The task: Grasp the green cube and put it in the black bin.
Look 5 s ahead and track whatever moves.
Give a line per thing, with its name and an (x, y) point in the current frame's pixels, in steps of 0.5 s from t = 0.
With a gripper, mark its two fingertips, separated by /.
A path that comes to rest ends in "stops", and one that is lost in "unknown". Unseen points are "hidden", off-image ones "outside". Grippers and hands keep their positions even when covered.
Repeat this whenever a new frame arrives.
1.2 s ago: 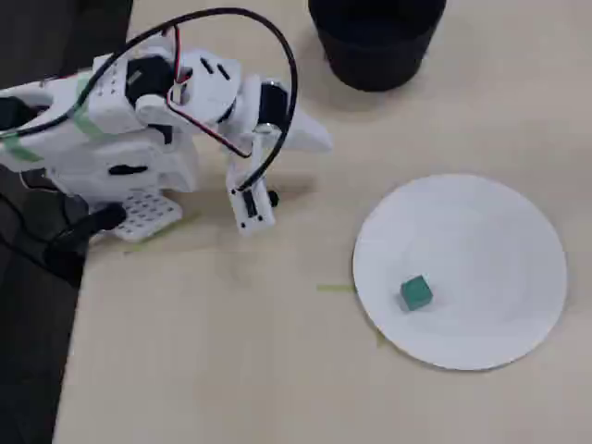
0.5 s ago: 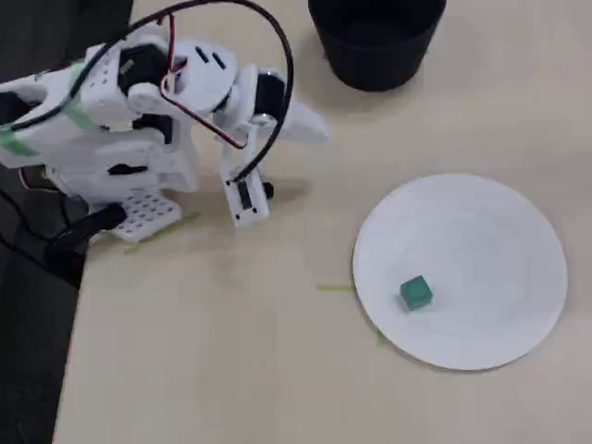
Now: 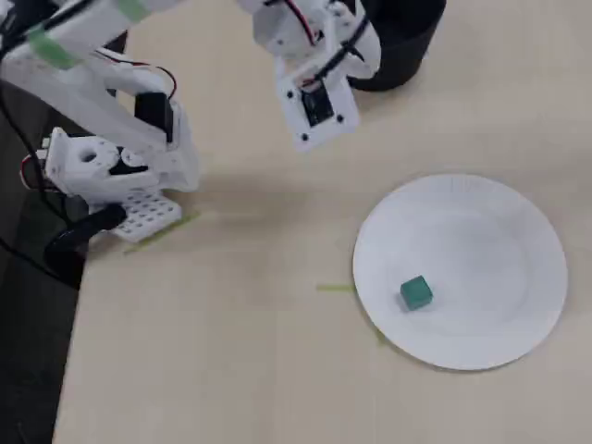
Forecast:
green cube: (416, 292) hidden hidden hidden (417, 293) (420, 295) (419, 297) (422, 298) (445, 127) hidden hidden
white robot gripper: (369, 77)/(376, 71) (382, 174)/(413, 163) (395, 245)/(441, 231) (399, 282)/(445, 265) (401, 297)/(445, 281) (405, 301)/(442, 286) (404, 302)/(434, 292) (407, 301)/(437, 294) outside outside outside

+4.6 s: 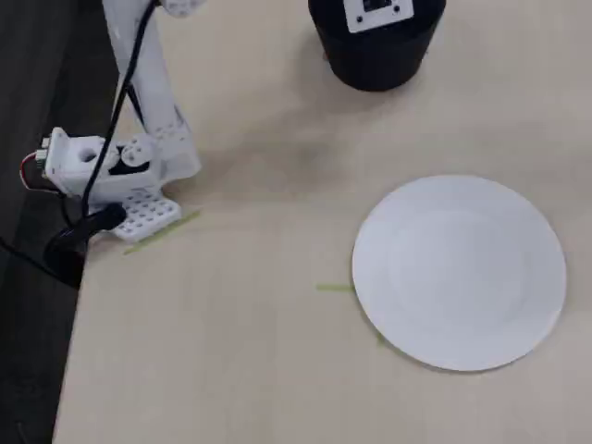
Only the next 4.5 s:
white robot gripper: outside outside outside (383, 89)/(397, 74) (333, 115)/(339, 105) (306, 144)/(308, 137) (304, 156)/(307, 150) stops

